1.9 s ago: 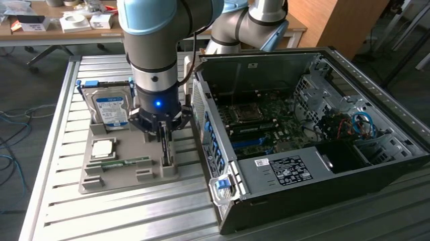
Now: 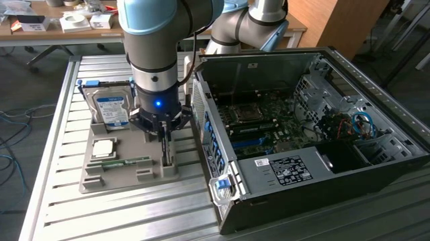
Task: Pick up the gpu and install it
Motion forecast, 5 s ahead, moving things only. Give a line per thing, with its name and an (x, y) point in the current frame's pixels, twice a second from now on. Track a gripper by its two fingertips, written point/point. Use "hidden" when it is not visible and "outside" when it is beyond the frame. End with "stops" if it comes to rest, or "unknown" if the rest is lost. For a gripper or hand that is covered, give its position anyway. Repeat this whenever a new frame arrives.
graphics card with black fan: (165, 141) (165, 141) (165, 141) (165, 141) (165, 140) (165, 139) (165, 138) (165, 136) (164, 133) (164, 129) (163, 125)
gripper: (170, 139)/(163, 140) (170, 139)/(163, 140) (170, 139)/(163, 140) (169, 139)/(162, 140) (169, 139)/(162, 140) (169, 138)/(162, 139) (169, 137)/(162, 138) (169, 135)/(162, 135) (169, 132)/(161, 132) (168, 128)/(161, 129) (168, 124)/(161, 124)

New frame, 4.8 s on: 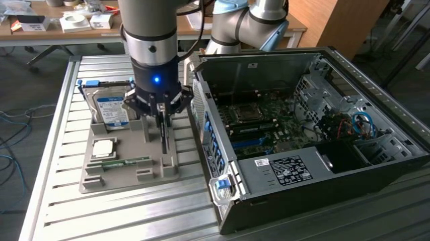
graphics card with black fan: (163, 127) (163, 122) (162, 117) (162, 112) (162, 108) (161, 105) (161, 102) (161, 94) (161, 84) (160, 74) (160, 64)
gripper: (168, 125)/(161, 126) (168, 121)/(160, 122) (167, 116)/(160, 117) (167, 111)/(159, 112) (167, 106)/(158, 107) (166, 103)/(158, 104) (166, 102)/(158, 103) (166, 97)/(157, 97) (165, 88)/(156, 89) (164, 74)/(154, 75) (162, 53)/(152, 53)

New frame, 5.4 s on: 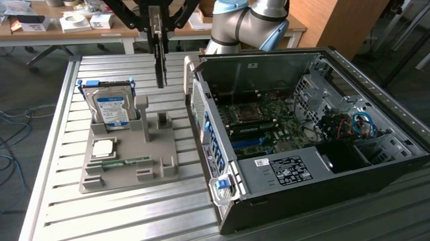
graphics card with black fan: (159, 56) (166, 55) (174, 55) (181, 55) (189, 55) (197, 55) (203, 55) (208, 55) (213, 55) (218, 55) (223, 55)
gripper: (163, 53)/(153, 53) (168, 52)/(158, 53) (175, 52)/(165, 52) (183, 51)/(173, 52) (190, 51)/(180, 51) (197, 50)/(188, 51) (203, 50)/(194, 50) (209, 49)/(200, 50) (215, 49)/(206, 49) (220, 49)/(211, 49) (226, 48)/(217, 49)

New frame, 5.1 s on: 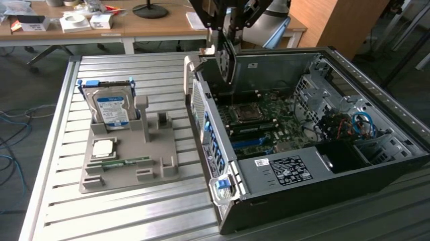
graphics card with black fan: (224, 55) (230, 55) (235, 54) (240, 54) (246, 54) (251, 53) (257, 53) (262, 53) (267, 52) (272, 52) (275, 52)
gripper: (227, 48)/(218, 48) (232, 48)/(223, 48) (237, 48)/(228, 48) (242, 47)/(233, 47) (247, 47)/(239, 47) (253, 46)/(244, 47) (258, 46)/(250, 46) (264, 45)/(255, 46) (269, 45)/(261, 45) (274, 44)/(266, 45) (277, 44)/(269, 44)

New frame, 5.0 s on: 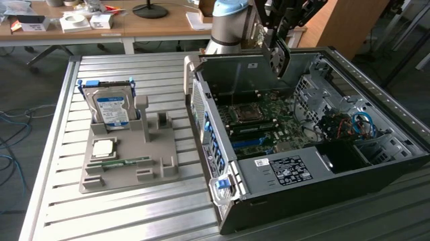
graphics card with black fan: (275, 52) (280, 51) (284, 51) (288, 50) (296, 49) (302, 49) (306, 48) (308, 49) (306, 53) (304, 56) (303, 58)
gripper: (277, 44)/(269, 44) (278, 44)/(270, 44) (285, 44)/(277, 44) (292, 43)/(284, 44) (298, 43)/(291, 43) (307, 43)/(299, 43) (313, 42)/(306, 43) (314, 43)/(306, 43) (312, 47)/(305, 47) (310, 51)/(303, 51) (308, 54)/(302, 55)

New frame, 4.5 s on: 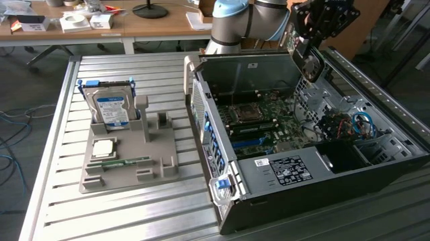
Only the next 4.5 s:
graphics card with black fan: (304, 56) (303, 58) (302, 60) (302, 62) (301, 65) stops
gripper: (310, 51)/(303, 51) (308, 54)/(302, 55) (308, 55)/(301, 55) (307, 58)/(300, 58) (306, 61)/(299, 62) stops

